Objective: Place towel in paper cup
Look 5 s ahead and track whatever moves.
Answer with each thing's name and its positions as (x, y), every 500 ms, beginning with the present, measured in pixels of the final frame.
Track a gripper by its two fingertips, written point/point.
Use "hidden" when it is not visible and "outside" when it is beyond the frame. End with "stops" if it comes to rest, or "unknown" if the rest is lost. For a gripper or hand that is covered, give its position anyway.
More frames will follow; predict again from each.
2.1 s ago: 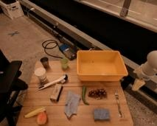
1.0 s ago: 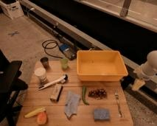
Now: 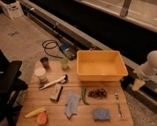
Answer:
robot's right gripper: (133, 89)/(133, 73) (131, 88)/(129, 72) (116, 90)/(111, 72) (108, 92)/(99, 74) (105, 87)/(96, 69) (93, 86)/(81, 70) (84, 90)/(71, 77) (81, 95)/(67, 83) (81, 95)/(67, 83) (78, 96)/(65, 85) (75, 103)/(61, 94)

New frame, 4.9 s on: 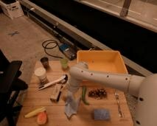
grey-blue towel: (72, 104) (72, 104) (71, 104) (71, 105) (69, 97) (66, 89) (63, 81) (61, 75) (50, 70) (40, 69) (34, 68)
robot's right gripper: (75, 101)/(61, 91) (75, 106)/(62, 98) (73, 105)/(67, 101) (72, 104)/(69, 102) (70, 94)/(67, 92) (65, 77)/(62, 74) (63, 72)/(60, 70) (63, 71)/(60, 69) (52, 67)/(49, 65) (42, 65)/(39, 62) (37, 66)/(34, 64)

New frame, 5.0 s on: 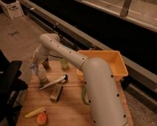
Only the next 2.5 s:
grey-blue towel: (34, 68) (35, 69) (37, 71) (38, 72) (39, 70) (39, 68)
robot's right gripper: (37, 66)/(34, 64) (39, 69)/(36, 67) (42, 70)/(37, 67) (46, 72)/(33, 64) (45, 72)/(31, 63) (46, 71)/(31, 61)

